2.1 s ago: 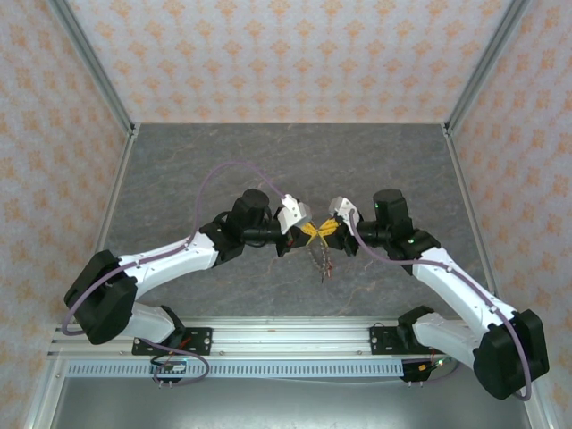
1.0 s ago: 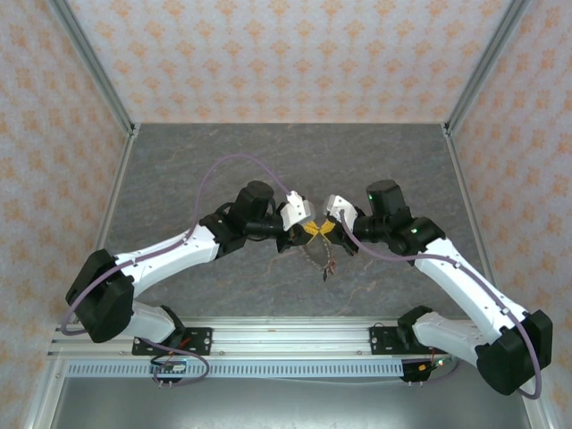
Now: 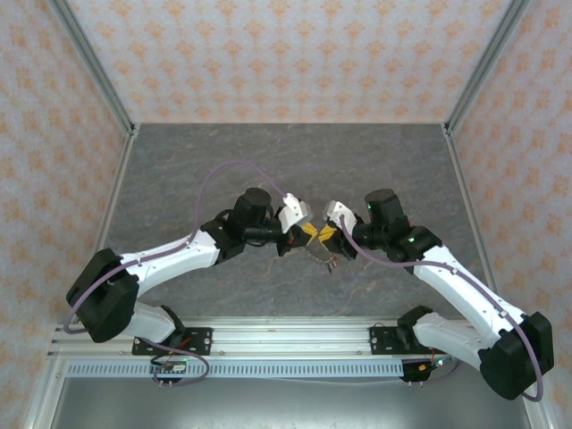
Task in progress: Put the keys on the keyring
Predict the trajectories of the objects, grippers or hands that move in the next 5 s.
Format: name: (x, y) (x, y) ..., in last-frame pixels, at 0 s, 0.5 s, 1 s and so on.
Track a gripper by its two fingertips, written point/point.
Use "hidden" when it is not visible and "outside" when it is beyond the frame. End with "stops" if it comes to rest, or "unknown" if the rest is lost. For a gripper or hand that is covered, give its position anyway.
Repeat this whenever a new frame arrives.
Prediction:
metal keyring disc with tagged keys: (318, 241) (315, 242) (310, 247) (302, 254) (294, 261) (301, 261) (307, 261) (305, 260) (306, 265) (305, 269) (303, 272)
robot's left gripper: (317, 233)/(317, 233) (315, 233)/(315, 233) (303, 231)/(303, 231) (282, 240)/(282, 240) (306, 245)/(306, 245) (322, 244)/(323, 247) (298, 229)/(304, 235) (254, 230)/(283, 229) (276, 254)/(296, 250) (289, 252)/(306, 247) (288, 244)/(308, 239)
robot's right gripper: (320, 238)/(322, 235) (316, 239)/(317, 236) (305, 236)/(307, 231) (323, 218)/(334, 207) (343, 215)/(358, 209) (351, 217)/(366, 215) (334, 227)/(346, 226) (318, 229)/(329, 229) (319, 242)/(328, 242) (322, 260)/(330, 261) (320, 258)/(331, 260)

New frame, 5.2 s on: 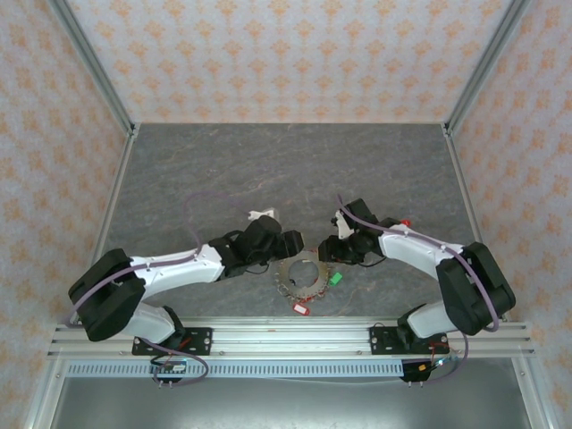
metal keyring disc with tagged keys: (303, 273) (302, 273) (302, 273) (306, 249) (313, 210) (319, 197) (320, 193) (318, 194) (317, 194) (316, 195) (314, 191)
robot's left gripper: (282, 245)/(300, 240) (285, 263)/(292, 261) (287, 262)/(293, 260) (276, 252)/(295, 247) (251, 233)/(276, 221) (272, 228)/(290, 215) (293, 213)/(305, 201) (289, 207)/(301, 195) (285, 202)/(297, 191) (294, 199)/(300, 194) (298, 193)/(300, 191)
robot's right gripper: (321, 257)/(332, 259) (318, 261)/(328, 263) (319, 263)/(324, 264) (323, 251)/(323, 251) (336, 211)/(336, 211) (343, 202)/(343, 202) stops

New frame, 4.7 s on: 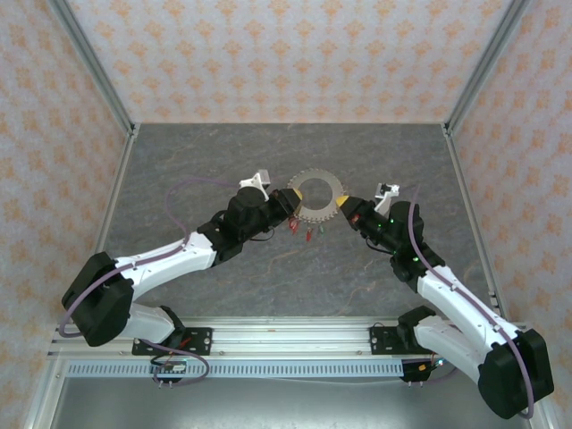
metal keyring disc with tagged keys: (316, 195) (313, 188) (309, 180) (307, 176) stops
robot's left gripper: (297, 196)/(299, 194) (299, 188)/(300, 187) (291, 180)/(292, 179) (288, 175)/(289, 174) stops
robot's right gripper: (339, 200)/(339, 200) (342, 197)/(343, 199) (352, 195)/(356, 196) (339, 212)/(341, 210) (325, 217)/(325, 216) (320, 217)/(322, 214) (318, 213)/(321, 210) (317, 213)/(321, 208) (314, 214)/(319, 209) (317, 209)/(324, 202) (313, 210)/(320, 203)

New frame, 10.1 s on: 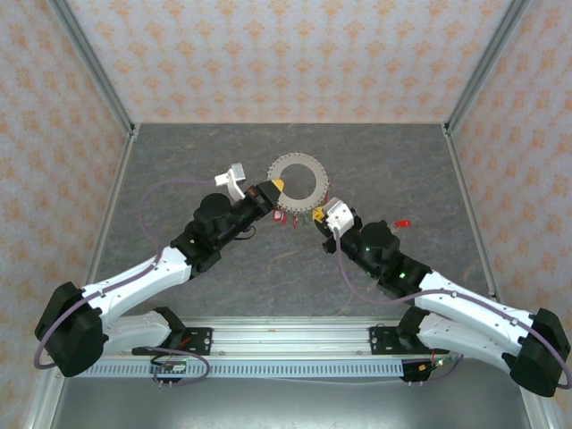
metal keyring disc with tagged keys: (298, 182) (294, 180) (293, 184) (291, 189) (289, 201) (287, 222) (295, 232) (294, 239) (293, 241) (296, 246) (299, 248)
robot's left gripper: (279, 183)/(280, 182) (276, 183)/(278, 181) (275, 187)/(276, 185) (274, 193)/(277, 189) (270, 203)/(272, 201) (269, 224)/(270, 223) (267, 244)/(274, 238) (256, 235)/(270, 230) (263, 220)/(279, 225) (264, 228)/(274, 230) (276, 245)/(281, 245)
robot's right gripper: (317, 210)/(317, 210) (313, 206)/(313, 206) (315, 208)/(315, 208) (312, 207)/(312, 207) (313, 220)/(313, 220) (310, 240)/(310, 240) (313, 245)/(313, 245) (313, 237)/(313, 237) (313, 236)/(313, 236) (304, 250)/(304, 250) (313, 263)/(313, 263)

